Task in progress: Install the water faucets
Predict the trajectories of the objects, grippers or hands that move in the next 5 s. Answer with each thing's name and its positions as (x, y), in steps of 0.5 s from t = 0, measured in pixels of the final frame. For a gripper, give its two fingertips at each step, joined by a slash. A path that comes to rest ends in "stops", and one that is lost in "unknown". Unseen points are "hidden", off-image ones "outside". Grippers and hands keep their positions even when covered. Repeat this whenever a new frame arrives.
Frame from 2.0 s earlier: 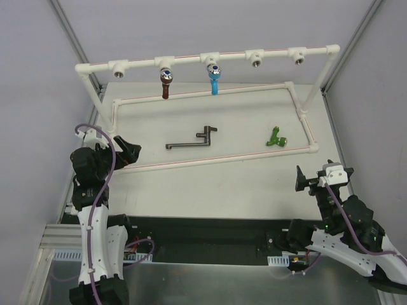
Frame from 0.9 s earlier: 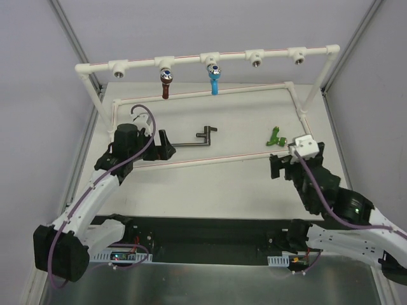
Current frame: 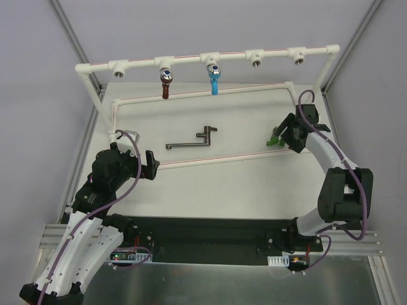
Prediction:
green faucet: (276, 138) (276, 138) (276, 137) (270, 134) (260, 131) (236, 136) (202, 155) (191, 163) (190, 161) (190, 154) (191, 148)
robot's left gripper: (137, 154)/(159, 160) (137, 155)/(160, 161) (138, 155)/(160, 161) (138, 156)/(160, 162) (138, 156)/(160, 162) (153, 156)/(172, 159) (173, 155)/(185, 153) (181, 156)/(187, 155) (183, 157)/(185, 156) (181, 149)/(182, 147) (180, 145)/(181, 143)
robot's right gripper: (276, 136)/(289, 146) (275, 137)/(284, 147) (275, 134)/(285, 145) (277, 132)/(286, 142) (275, 134)/(281, 139) (238, 126)/(246, 128) (201, 152)/(208, 150) (192, 155)/(198, 152) (191, 156)/(202, 153) (195, 149)/(199, 152) (190, 145)/(192, 147)

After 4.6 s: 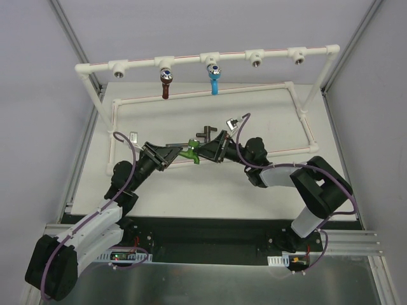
green faucet: (190, 152) (191, 147) (193, 144) (193, 142) (194, 139) (208, 134) (237, 132) (258, 140) (269, 144) (281, 144) (286, 137)
white pipe frame with brown and blue faucets: (207, 107) (207, 107) (207, 107) (207, 107) (207, 107) (207, 107) (207, 107) (207, 107) (207, 108) (207, 117) (207, 127)
robot's left gripper: (180, 148)/(181, 146) (181, 142)/(182, 141) (182, 140)/(183, 138) (182, 139)/(183, 137) (182, 138)/(182, 136) (178, 140)/(187, 138) (176, 152)/(194, 160) (185, 155)/(197, 171) (191, 159)/(197, 167) (197, 169)/(202, 173) (207, 185)/(212, 188)
robot's right gripper: (194, 149)/(197, 152) (189, 143)/(190, 145) (186, 144)/(187, 145) (185, 145)/(186, 145) (184, 145)/(185, 145) (204, 139)/(205, 140) (231, 137)/(233, 137) (255, 146)/(260, 144) (263, 150)/(268, 148) (271, 149)/(277, 148) (280, 139)/(286, 139)

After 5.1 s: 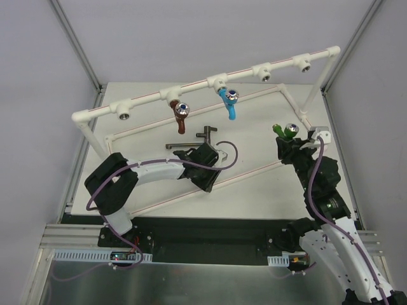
green faucet: (286, 135) (289, 126) (290, 127) (291, 127) (291, 128) (290, 127) (287, 115) (284, 104) (282, 93) (279, 89) (277, 88)
robot's left gripper: (208, 186)/(213, 190) (206, 180)/(218, 191) (195, 157)/(202, 182) (159, 96)/(180, 119) (134, 83)/(155, 104) (144, 88)/(158, 105) (149, 97)/(155, 104) (146, 98)/(153, 104) stops
robot's right gripper: (278, 137)/(284, 137) (281, 128)/(286, 127) (283, 126)/(290, 126) (284, 129)/(290, 128) (284, 131)/(290, 129) (283, 130)/(289, 129) (280, 121)/(286, 120) (275, 106)/(281, 105) (275, 96)/(282, 94) (274, 92)/(280, 90) (271, 92)/(277, 90)

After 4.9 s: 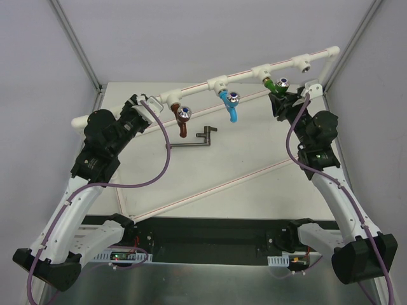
green faucet: (277, 88) (277, 88) (275, 88) (274, 87) (273, 86) (272, 84) (273, 83) (274, 82) (274, 81) stops
white pipe frame with brown and blue faucets: (207, 132) (207, 132) (206, 131) (205, 130) (205, 130) (204, 129) (204, 129) (204, 129) (203, 128) (202, 127) (201, 125)
robot's left gripper: (145, 95)/(152, 102) (145, 96)/(153, 102) (146, 95)/(153, 101) (146, 95)/(153, 101) (146, 95)/(153, 100) (146, 95)/(152, 100) (146, 95)/(152, 99) (147, 95)/(151, 98) (147, 95)/(149, 97) (148, 104)/(149, 105) (150, 114)/(151, 115)
robot's right gripper: (271, 92)/(277, 90) (272, 91)/(277, 89) (268, 91)/(274, 89) (268, 92)/(273, 90) (268, 91)/(274, 88) (266, 89)/(272, 87) (266, 88)/(271, 87) (266, 87)/(270, 88) (265, 85)/(267, 88) (263, 83)/(263, 86) (266, 79)/(265, 83)

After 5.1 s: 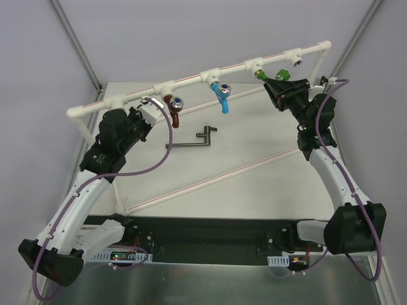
green faucet: (272, 78) (280, 78) (291, 86) (296, 95) (289, 95) (273, 93) (271, 89) (270, 86) stops
robot's left gripper: (149, 114)/(151, 115) (130, 99)/(149, 112) (125, 76)/(146, 96) (139, 88)/(144, 94) (141, 95)/(146, 102) (141, 95)/(149, 102) stops
robot's right gripper: (266, 79)/(266, 83) (272, 81)/(273, 83) (281, 89)/(285, 89) (287, 98)/(292, 97) (283, 97)/(289, 95) (268, 94)/(274, 92) (265, 90)/(271, 88) (264, 88)/(270, 87) (264, 86)/(270, 84) (263, 85)/(268, 83) (261, 88)/(267, 86)

